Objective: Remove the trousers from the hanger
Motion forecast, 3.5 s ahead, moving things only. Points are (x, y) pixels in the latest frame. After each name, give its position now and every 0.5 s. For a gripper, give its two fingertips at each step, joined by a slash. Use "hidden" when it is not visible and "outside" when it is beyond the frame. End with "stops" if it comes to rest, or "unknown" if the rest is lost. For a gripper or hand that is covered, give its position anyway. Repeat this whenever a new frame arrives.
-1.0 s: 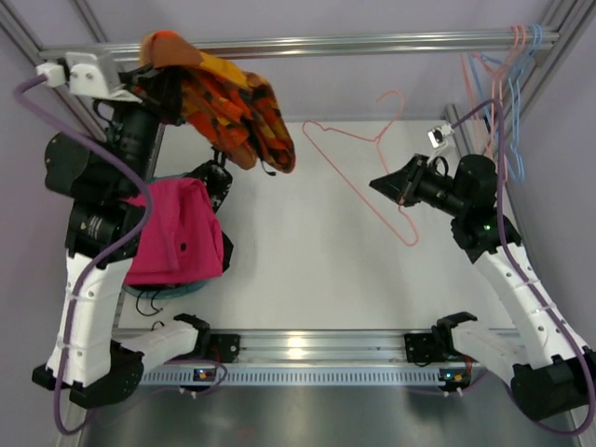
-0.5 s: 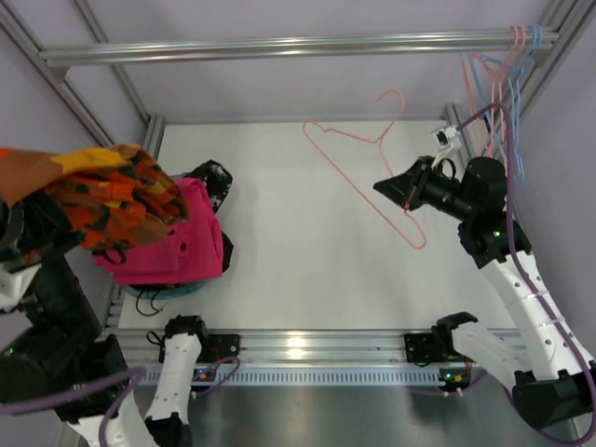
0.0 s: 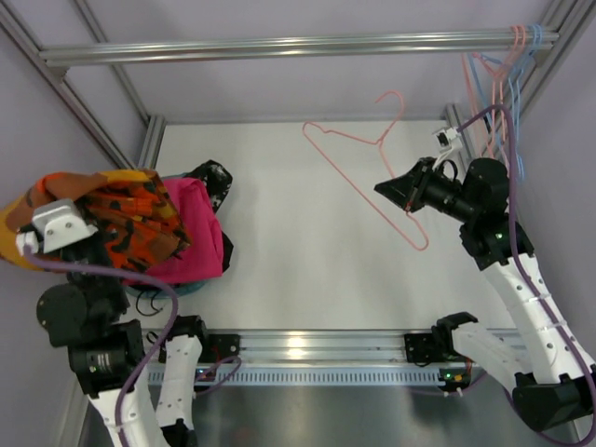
orange camouflage trousers: (101, 219) (169, 205) (176, 199) (183, 197) stops
pink wire hanger: (374, 168) (381, 168) (401, 172) (434, 172) (469, 125) (478, 103) stops
robot's left gripper: (62, 189)/(66, 188) (148, 175)/(150, 175) (142, 178)/(170, 177) (135, 162)/(177, 163) (142, 159)/(183, 160) (141, 160)/(182, 161) (144, 160)/(184, 161) (155, 171)/(193, 170)
robot's right gripper: (376, 186)/(376, 186) (380, 187)/(380, 187) (399, 189)/(399, 189) (431, 194)/(431, 194) (460, 145)/(460, 145) (476, 116)/(476, 116) (473, 124)/(473, 124) (459, 133)/(491, 136)

